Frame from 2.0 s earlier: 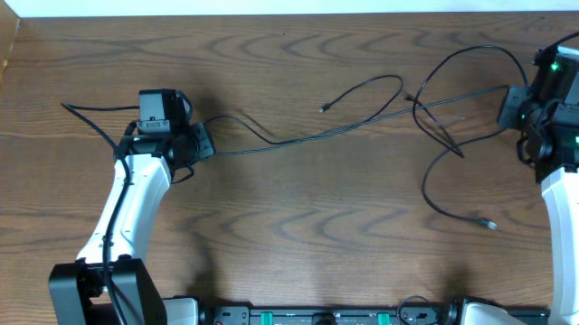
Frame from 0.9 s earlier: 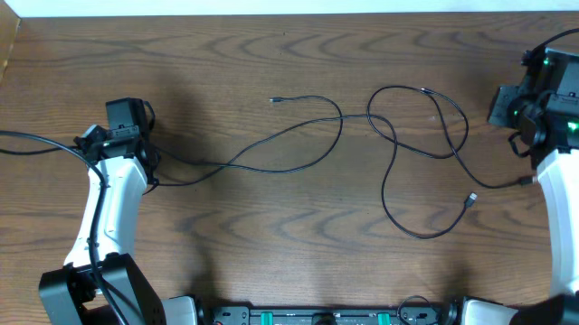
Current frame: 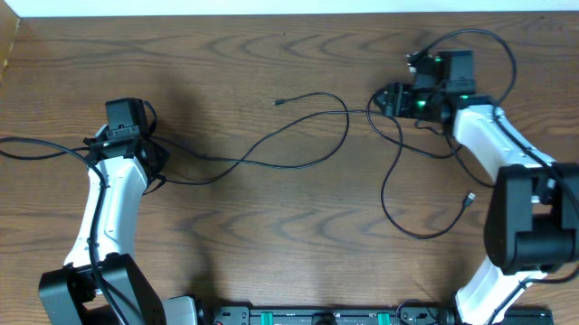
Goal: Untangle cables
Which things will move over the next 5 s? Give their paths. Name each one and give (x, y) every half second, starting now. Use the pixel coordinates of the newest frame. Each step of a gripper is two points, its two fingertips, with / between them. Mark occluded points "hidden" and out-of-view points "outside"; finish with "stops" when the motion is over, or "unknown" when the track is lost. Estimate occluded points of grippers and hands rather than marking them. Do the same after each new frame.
short black cable: (440, 133) (434, 132) (430, 81) (472, 104) (502, 110) (529, 126) (565, 116) (521, 83) (532, 84) (553, 93) (559, 104)
robot's right gripper: (374, 97)/(396, 100) (359, 95)/(359, 95) (423, 24)/(423, 24) (509, 28)/(509, 28) outside outside (577, 18)/(577, 18) outside outside outside outside

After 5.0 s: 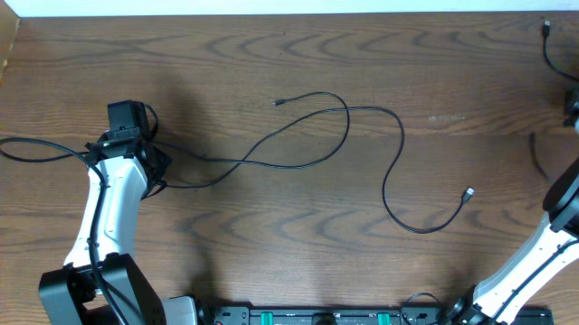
short black cable: (559, 104) (560, 105) (552, 109) (544, 103) (536, 97) (535, 114) (534, 130) (534, 140) (534, 140) (534, 139) (531, 132)
robot's right gripper: outside outside outside (558, 33)/(558, 33) outside outside outside outside (542, 123)/(572, 161) (541, 148)/(564, 186) (557, 167)/(558, 170)

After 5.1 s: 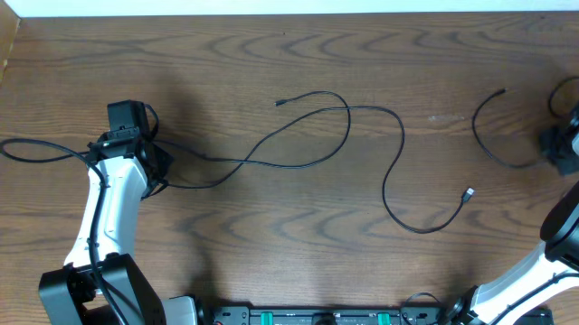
long black cable: (322, 157) (322, 157) (325, 156) (337, 153) (360, 149) (362, 149) (365, 145) (368, 139) (364, 138) (352, 135) (345, 132)
short black cable: (531, 131) (550, 79) (553, 85) stops
robot's left gripper: (150, 176)/(151, 174) (150, 176)/(151, 175) (156, 174)/(158, 173) (188, 145)/(189, 144) (240, 133)/(241, 133) (261, 135)/(262, 135) (297, 146)/(298, 146) (322, 137)/(324, 137) (308, 147)/(336, 136) (264, 136)/(304, 126) (217, 144)/(250, 118)
robot's right gripper: (563, 155)/(563, 155) outside (577, 90)/outside (535, 53)/(567, 83) (441, 99)/(469, 124) (402, 133)/(433, 154) (363, 135)/(393, 154) (350, 139)/(381, 158) (340, 144)/(372, 161) (339, 141)/(371, 155) (328, 146)/(358, 148)

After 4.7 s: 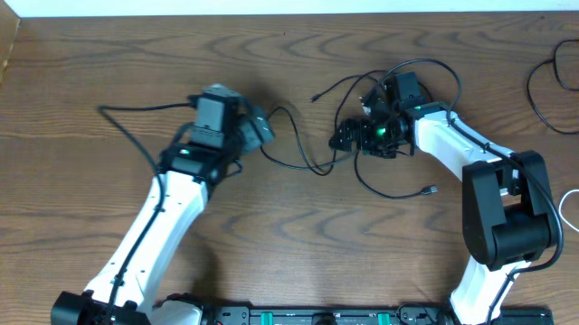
long black cable: (344, 134) (346, 131) (347, 129) (346, 129) (344, 128) (343, 128) (342, 127) (342, 127) (355, 121) (372, 114) (389, 108)
robot's left gripper: (228, 139)/(266, 120) (229, 152)/(260, 126) (283, 135)/(299, 122) (304, 129)/(322, 118) (263, 158)/(288, 148) (228, 135)/(256, 122) (199, 136)/(226, 120) (196, 137)/(223, 120) (196, 138)/(223, 120) (197, 143)/(224, 126) (197, 146)/(224, 129)
robot's right gripper: (331, 142)/(361, 150) (325, 148)/(355, 149) (322, 154)/(352, 151) (326, 162)/(356, 156) (344, 142)/(372, 151) (333, 131)/(361, 142) (319, 127)/(350, 138) (325, 123)/(359, 137) (316, 131)/(354, 143) (347, 138)/(347, 138) (402, 121)/(402, 121)

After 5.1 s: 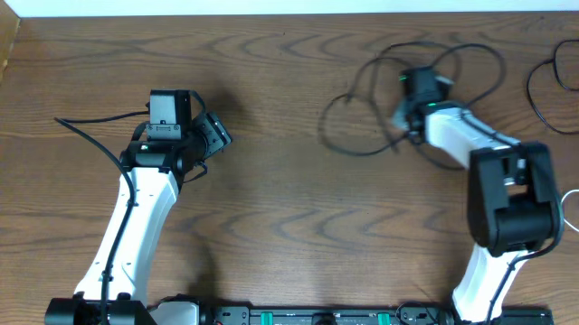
long black cable: (393, 107) (439, 97) (431, 100) (425, 101) stops
robot's right gripper: (422, 116)/(422, 116) (463, 104)/(463, 104) (435, 110)/(439, 110) (453, 89)/(495, 92) (495, 26)/(552, 27) (497, 38)/(556, 39) (501, 54)/(566, 53) (504, 89)/(577, 87) (525, 156)/outside (527, 226)/outside (538, 238)/outside

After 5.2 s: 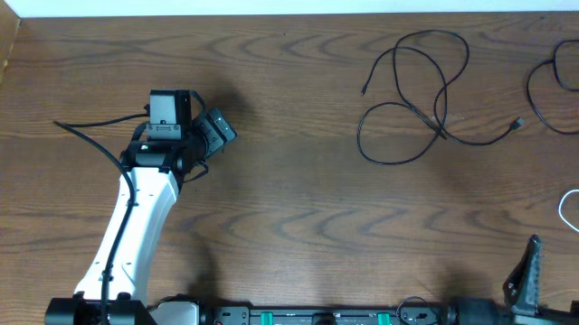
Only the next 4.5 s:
robot's right gripper: (538, 236)/outside (513, 232)/outside (508, 232)/outside (485, 194)/(564, 190) (459, 177)/(522, 173) (443, 175)/(497, 173) (442, 180)/(493, 181) (439, 180)/(490, 181) (428, 182)/(478, 179) (428, 182)/(478, 179)

